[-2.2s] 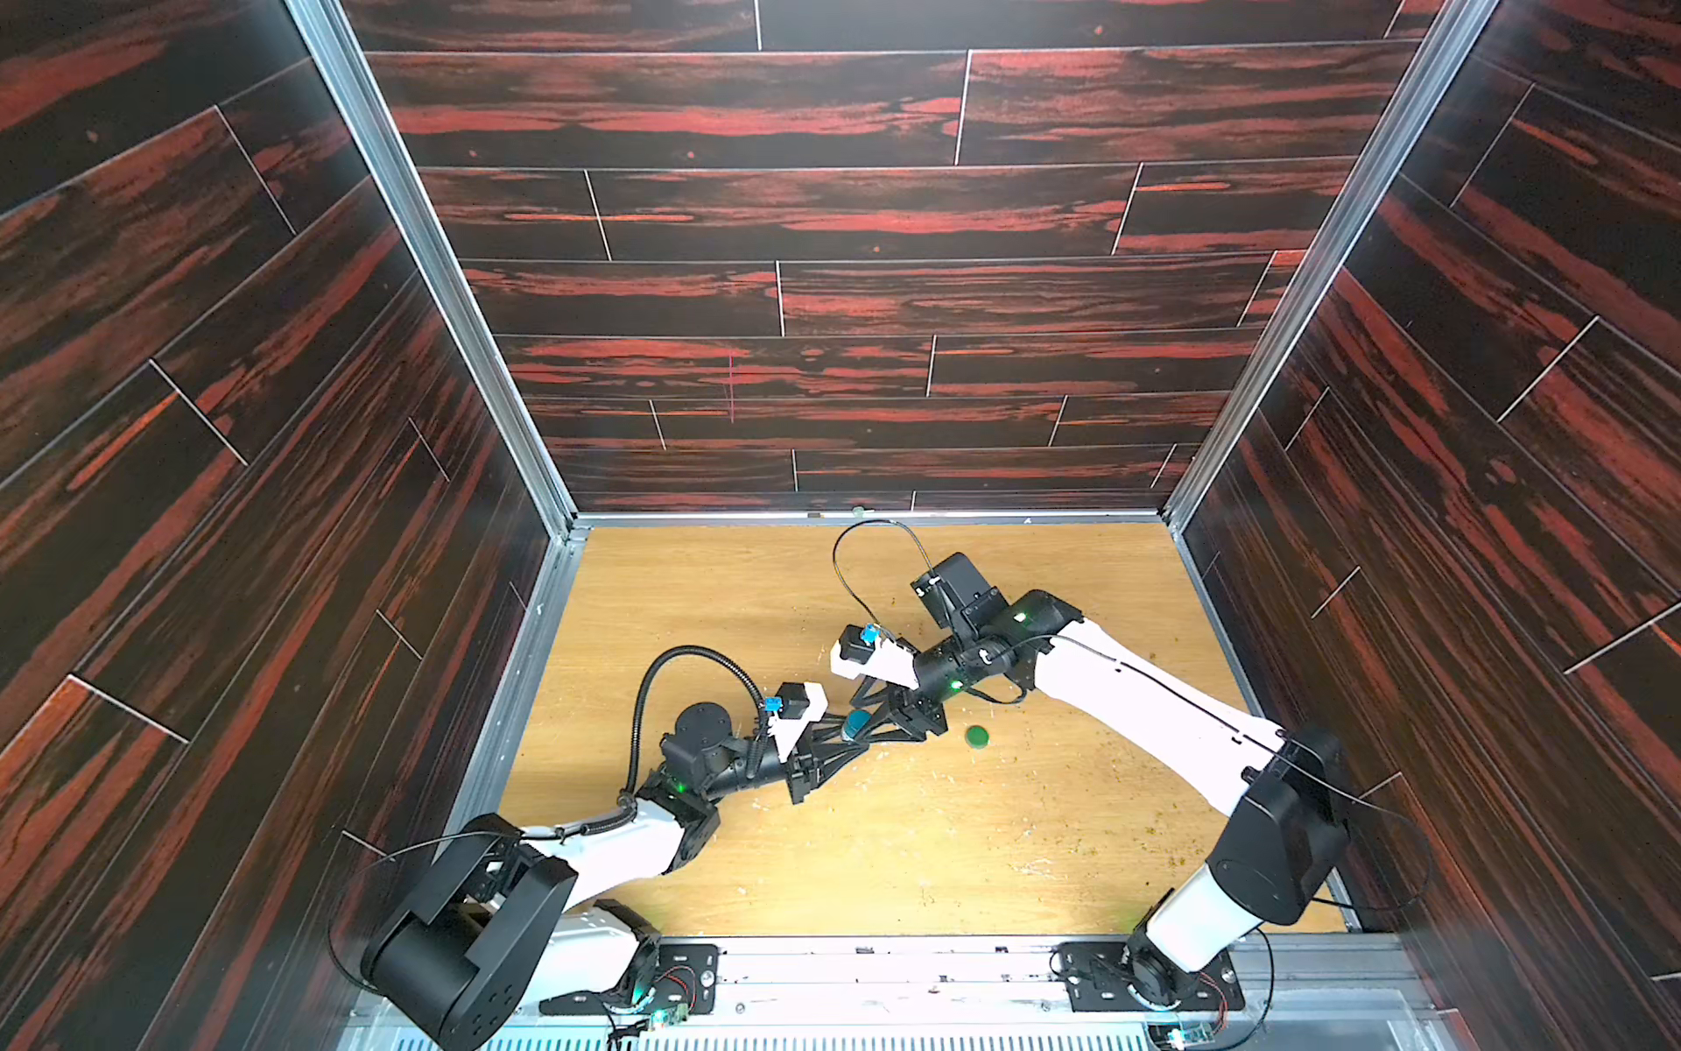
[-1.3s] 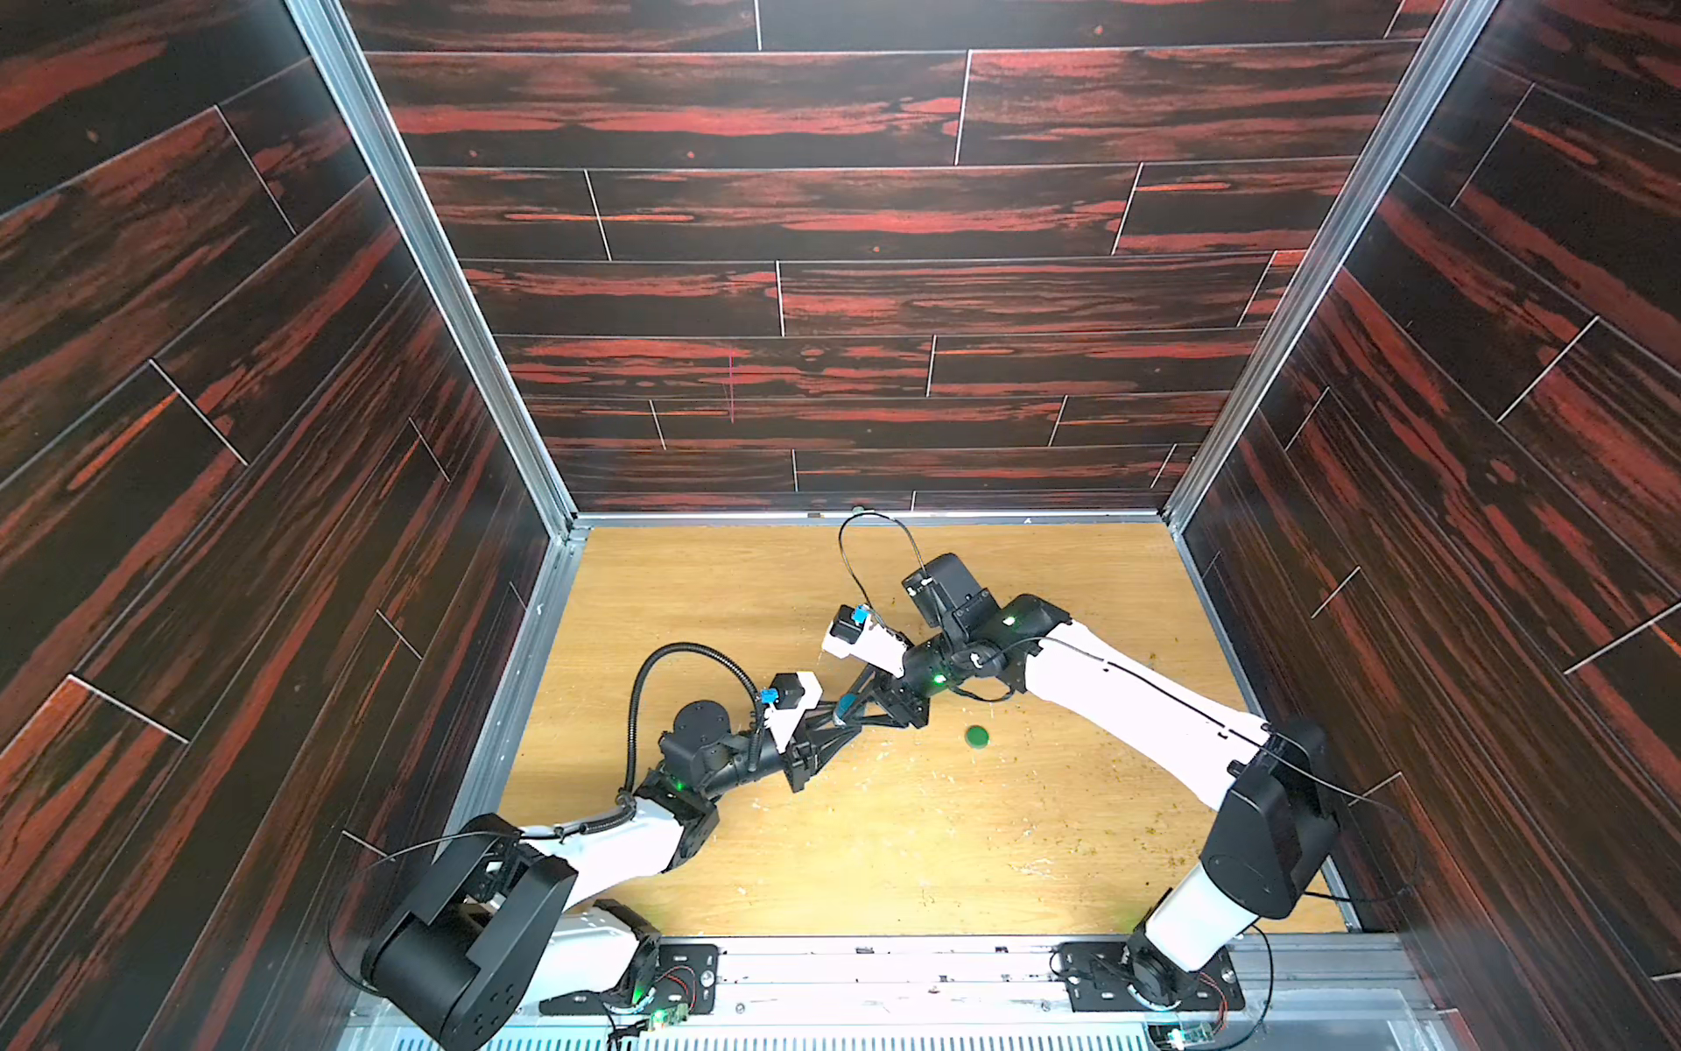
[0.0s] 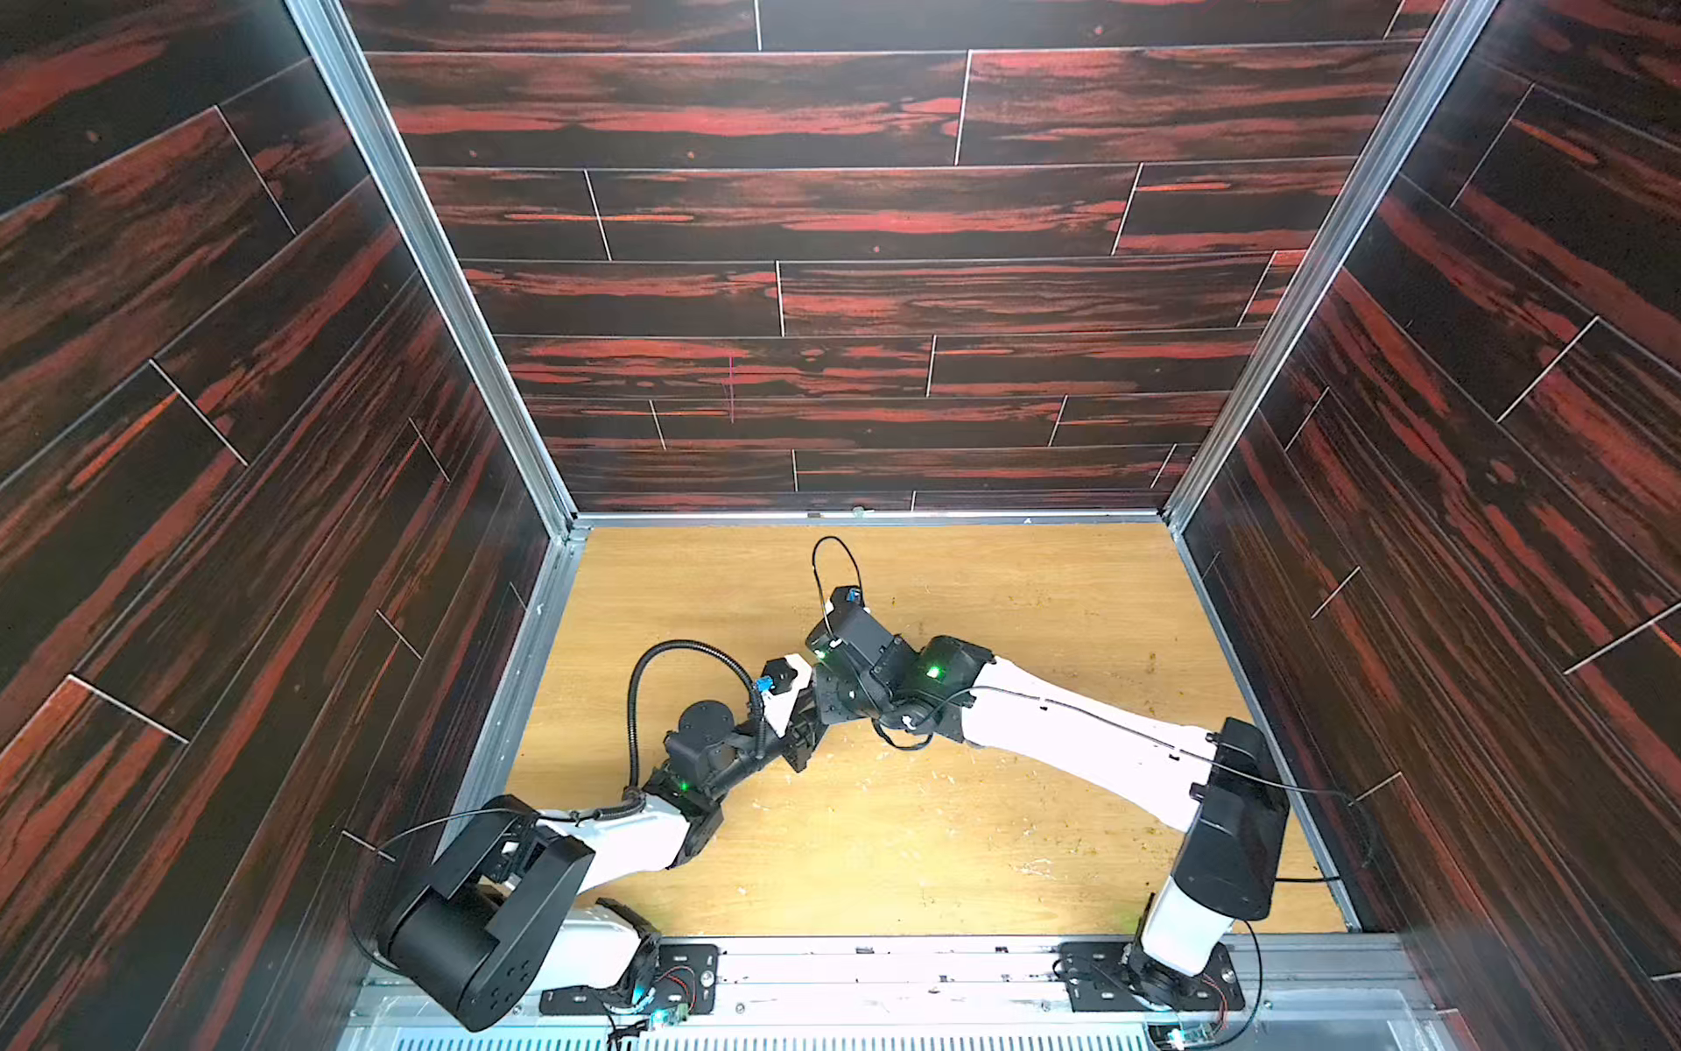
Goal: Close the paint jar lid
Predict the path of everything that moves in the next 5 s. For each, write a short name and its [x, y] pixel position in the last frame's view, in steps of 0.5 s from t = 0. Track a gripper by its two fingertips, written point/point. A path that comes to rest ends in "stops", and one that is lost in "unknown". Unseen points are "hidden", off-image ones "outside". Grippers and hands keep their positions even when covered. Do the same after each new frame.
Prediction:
robot's left gripper: [830, 683]/[845, 699] [834, 684]/[848, 700] [849, 709]/[860, 728] [858, 736]/[865, 756] [859, 739]/[866, 759] [859, 739]/[866, 760] [858, 737]/[865, 758] [850, 721]/[859, 740] [830, 688]/[844, 705] [819, 677]/[836, 691] [819, 674]/[836, 687]
robot's right gripper: [816, 687]/[846, 682] [832, 668]/[897, 644] [893, 646]/[940, 613] [873, 747]/[880, 701] [861, 748]/[861, 712] [858, 751]/[857, 721] [857, 748]/[857, 729] [846, 729]/[852, 713] [821, 695]/[840, 687] [812, 679]/[834, 679] [812, 676]/[857, 671]

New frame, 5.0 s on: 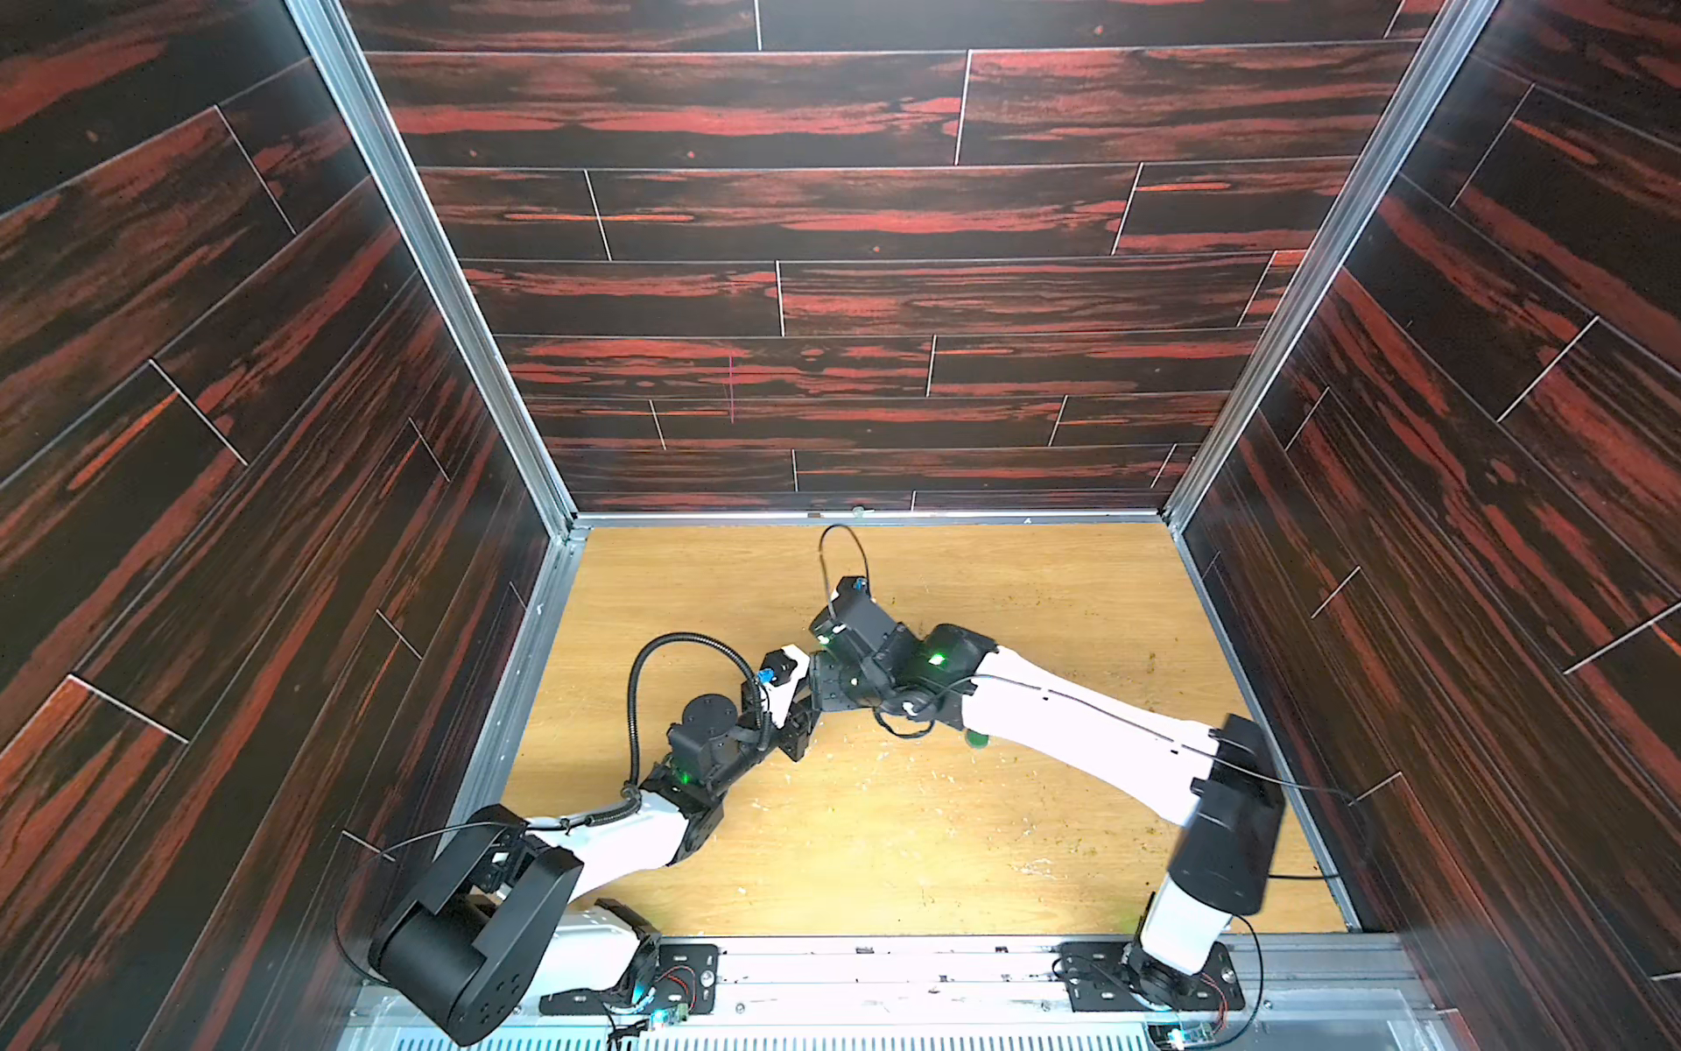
robot's left gripper: [818, 673]/[835, 686] [846, 707]/[857, 725] [854, 735]/[862, 756] [854, 740]/[861, 761] [853, 739]/[861, 760] [851, 736]/[859, 756] [849, 733]/[858, 753] [828, 702]/[841, 719] [809, 692]/[825, 706] [810, 692]/[826, 706] [830, 706]/[843, 723]
robot's right gripper: [811, 678]/[853, 674] [862, 682]/[918, 643] [874, 728]/[886, 680] [857, 744]/[861, 706] [852, 749]/[854, 722] [850, 749]/[852, 728] [847, 743]/[850, 726] [820, 709]/[835, 698] [801, 692]/[823, 693] [800, 692]/[828, 693] [848, 659]/[896, 649]

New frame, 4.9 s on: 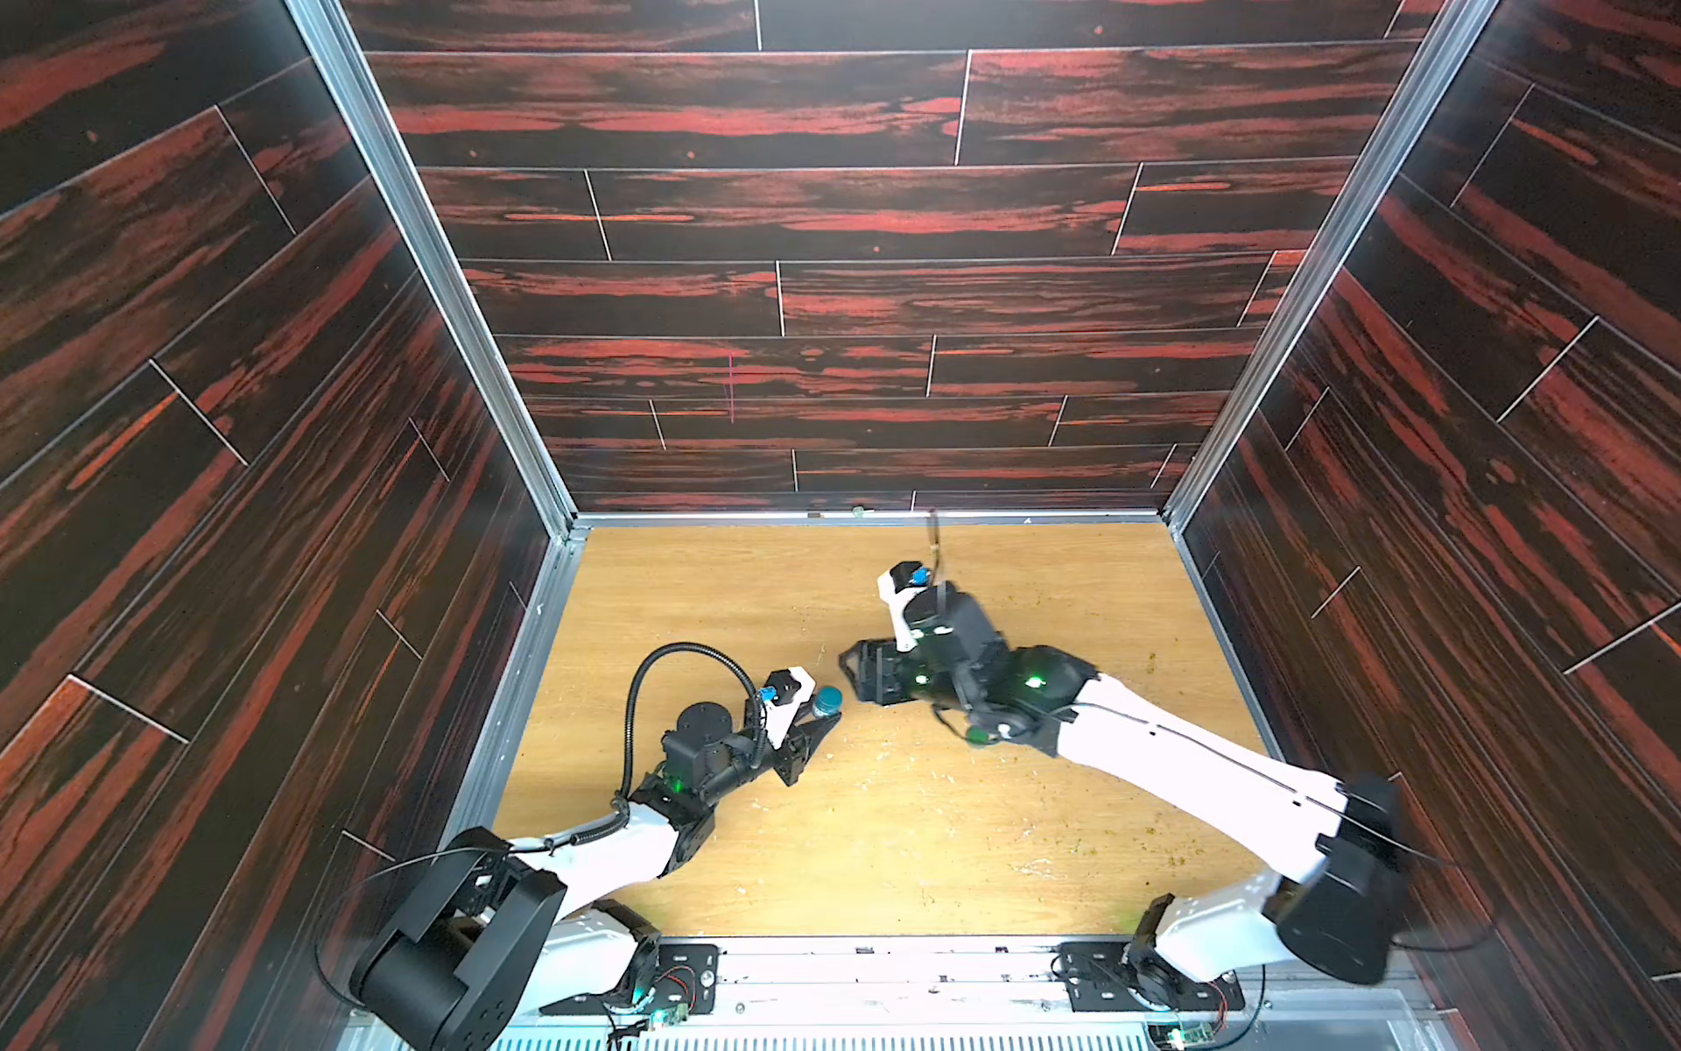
blue paint jar with lid: [827, 702] [848, 736] [851, 749] [851, 749] [851, 749] [849, 744] [839, 734] hidden hidden hidden [838, 720]
robot's left gripper: [825, 700]/[839, 716] [849, 734]/[858, 754] [855, 747]/[862, 768] [854, 749]/[861, 770] [854, 749]/[860, 770] [851, 748]/[858, 768] [839, 733]/[849, 752] [826, 709]/[839, 725] [822, 710]/[836, 725] [821, 696]/[835, 712] [837, 711]/[849, 729]
robot's right gripper: [841, 660]/[884, 654] [885, 672]/[926, 637] [865, 750]/[871, 708] [855, 756]/[858, 722] [850, 760]/[853, 736] [847, 756]/[849, 738] [831, 739]/[841, 725] [812, 711]/[833, 707] [809, 707]/[831, 709] [805, 701]/[848, 702] [829, 703]/[890, 673]

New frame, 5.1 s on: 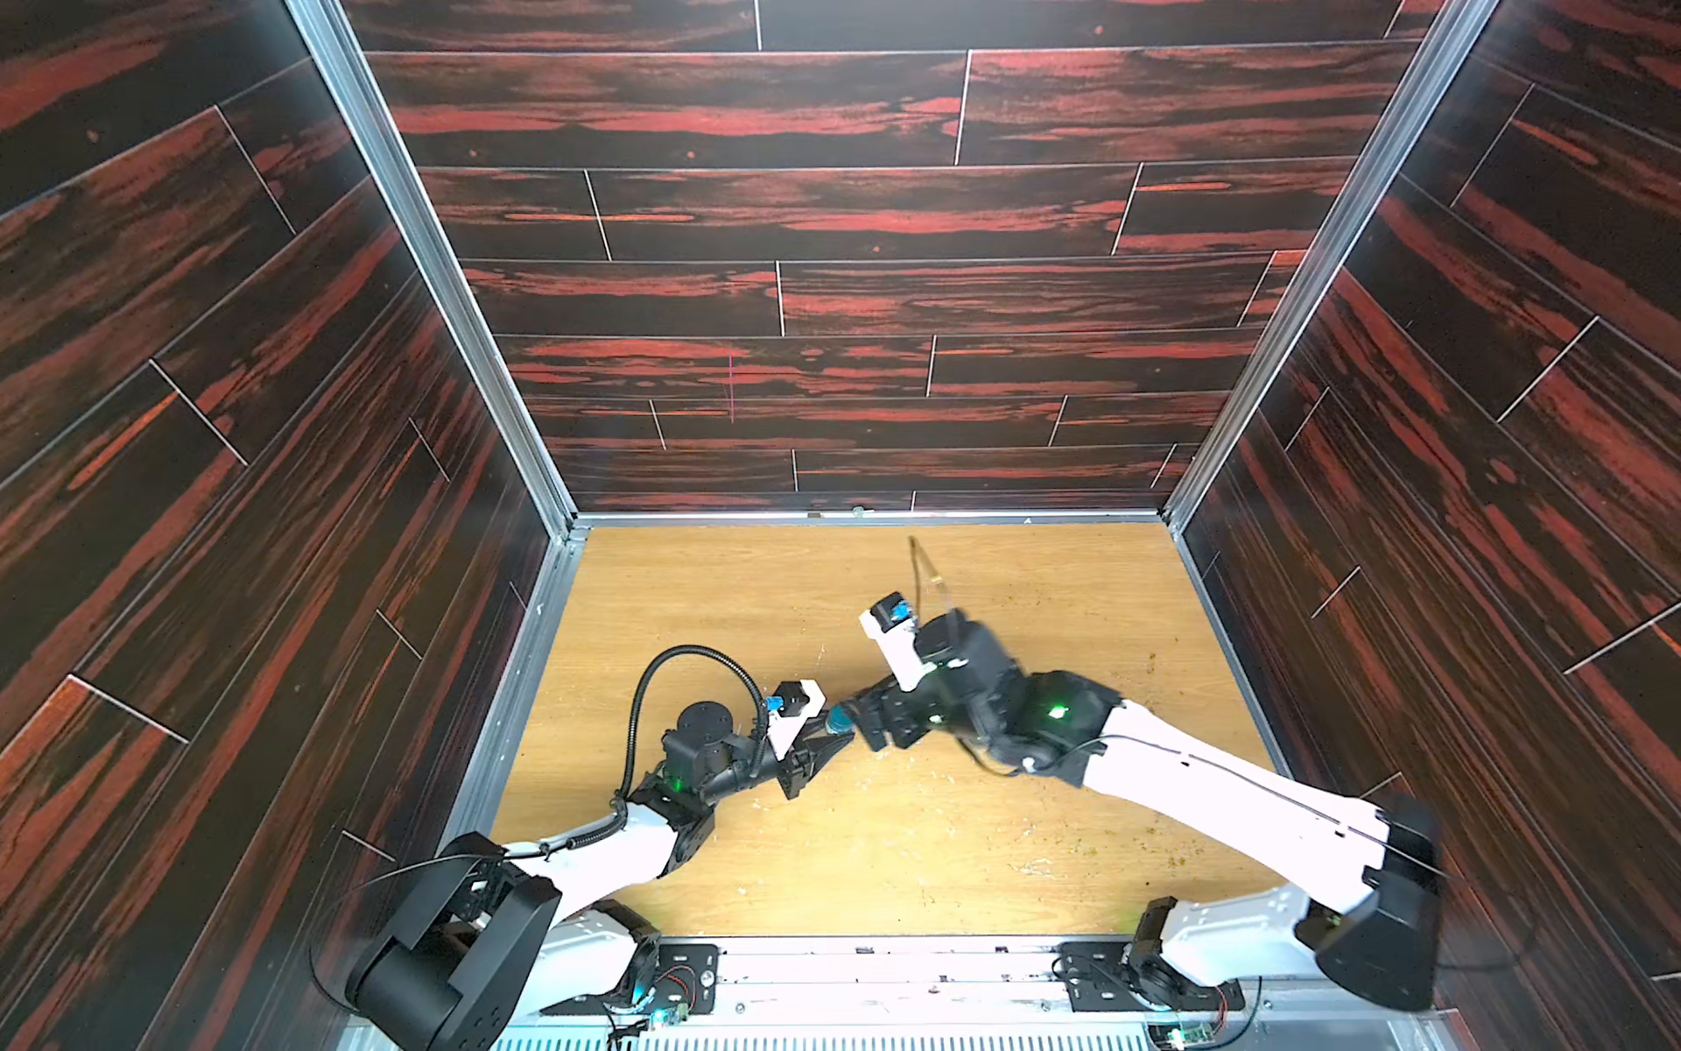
robot's right gripper: [842, 704]/[895, 669] [851, 726]/[869, 687] [843, 738]/[859, 710] [837, 743]/[849, 721] [836, 748]/[848, 726] [833, 743]/[845, 728] [818, 719]/[838, 710] [815, 704]/[837, 703] [812, 705]/[855, 700] [841, 697]/[896, 666] [847, 705]/[885, 671]

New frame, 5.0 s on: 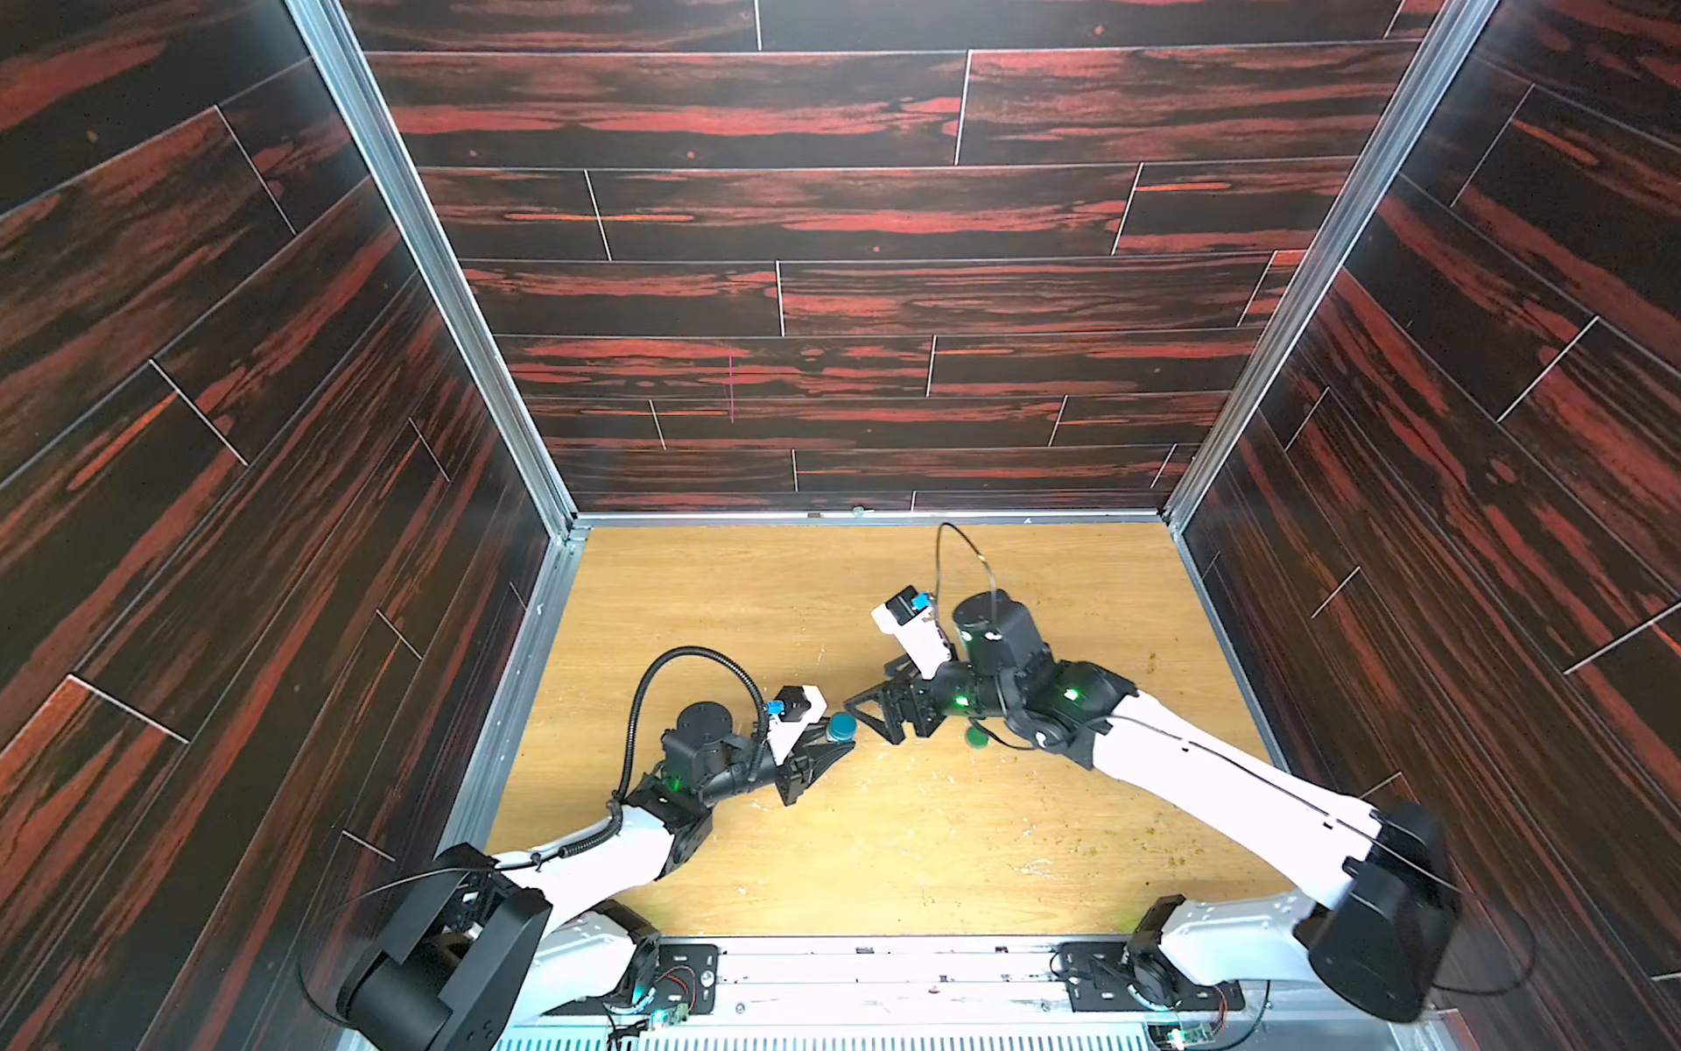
blue paint jar with lid: [840, 728] [838, 728] hidden hidden hidden hidden hidden hidden hidden [851, 654] [851, 654]
robot's left gripper: [842, 725]/[853, 744] [836, 724]/[847, 743] [835, 723]/[847, 742] [835, 723]/[846, 742] [834, 724]/[846, 742] [801, 704]/[843, 755] [766, 696]/[819, 739] stops
robot's right gripper: [847, 705]/[885, 671] [832, 724]/[875, 705] [821, 734]/[857, 722] [819, 732]/[844, 725] [821, 731]/[842, 726] [840, 683]/[860, 678] [845, 650]/[864, 646] [843, 656]/[862, 652] [832, 660]/[877, 649] [867, 618]/[927, 603] [937, 608]/[1001, 603]

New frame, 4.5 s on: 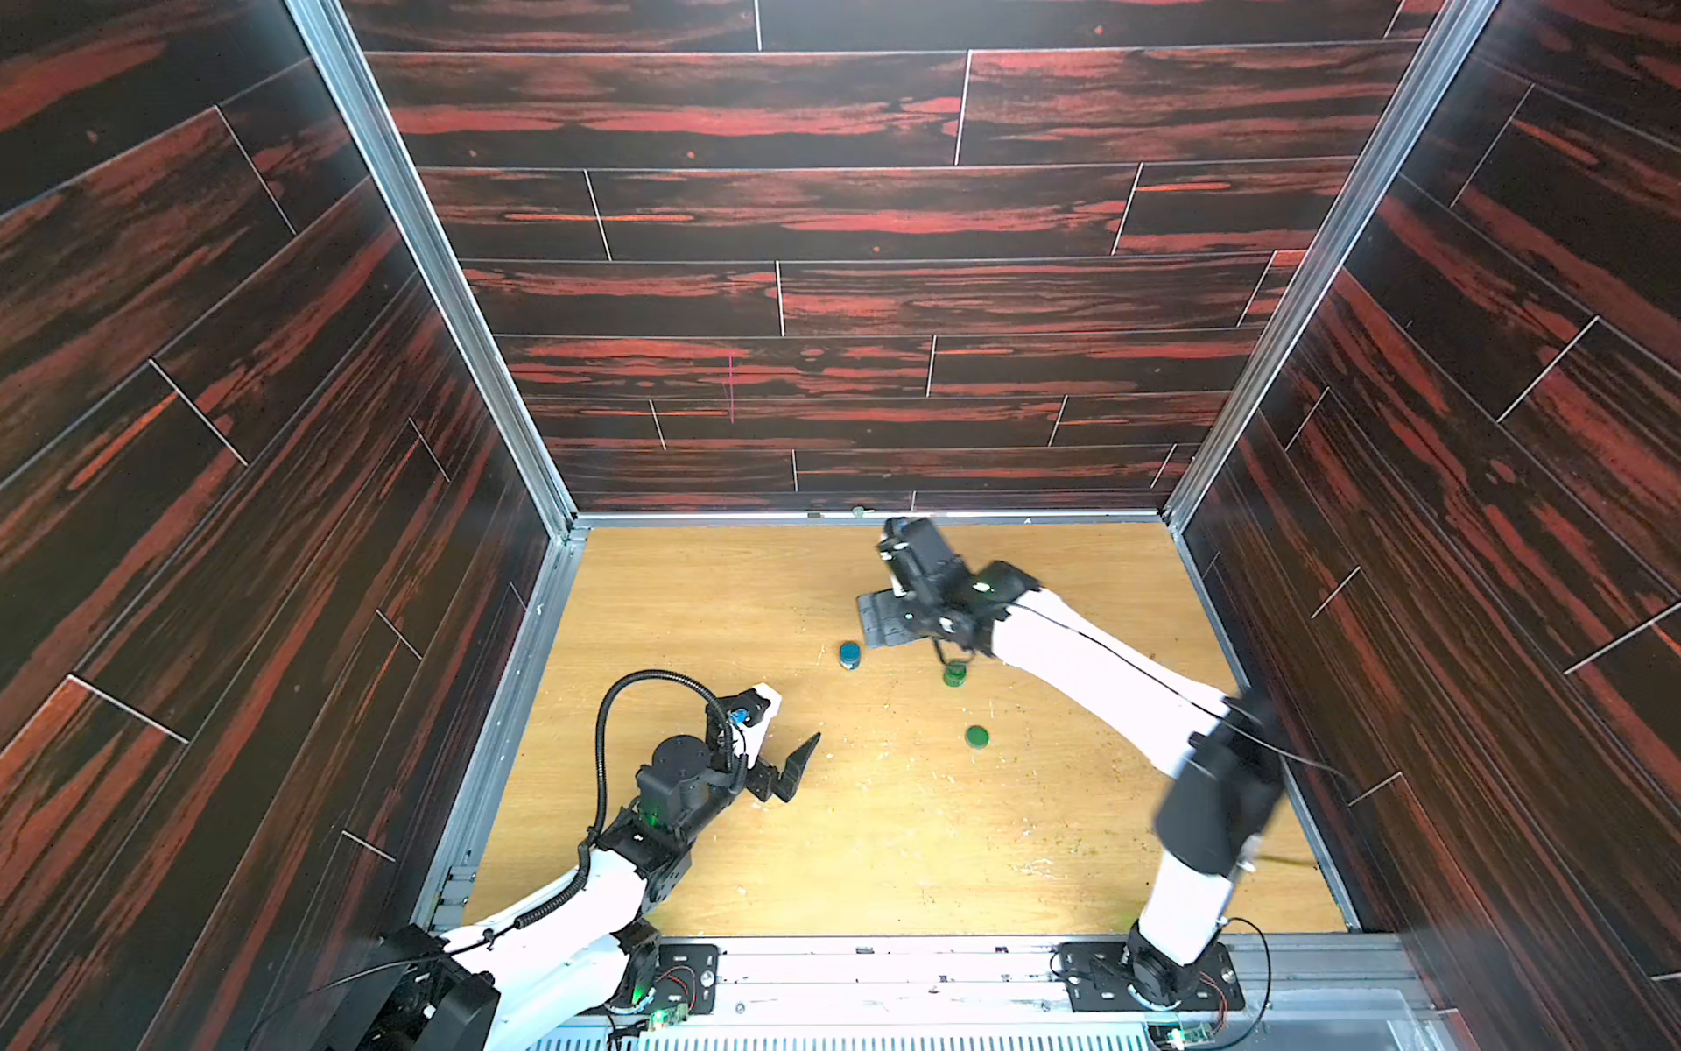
robot's left gripper: [763, 695]/[817, 736] [763, 695]/[817, 736] [763, 695]/[817, 736] [763, 697]/[817, 738] [756, 688]/[814, 723] [764, 684]/[820, 716] [765, 683]/[822, 713] [767, 684]/[823, 714] [768, 684]/[824, 714] [787, 681]/[838, 722] [837, 684]/[878, 736]
robot's right gripper: [867, 618]/[927, 603] [937, 608]/[1001, 603] [951, 616]/[1015, 608] [951, 623]/[1017, 614] [938, 650]/[993, 646] [939, 674]/[982, 669] [940, 670]/[972, 665] [944, 674]/[967, 671] [945, 673]/[964, 670] [948, 671]/[968, 668] [908, 665]/[929, 660]

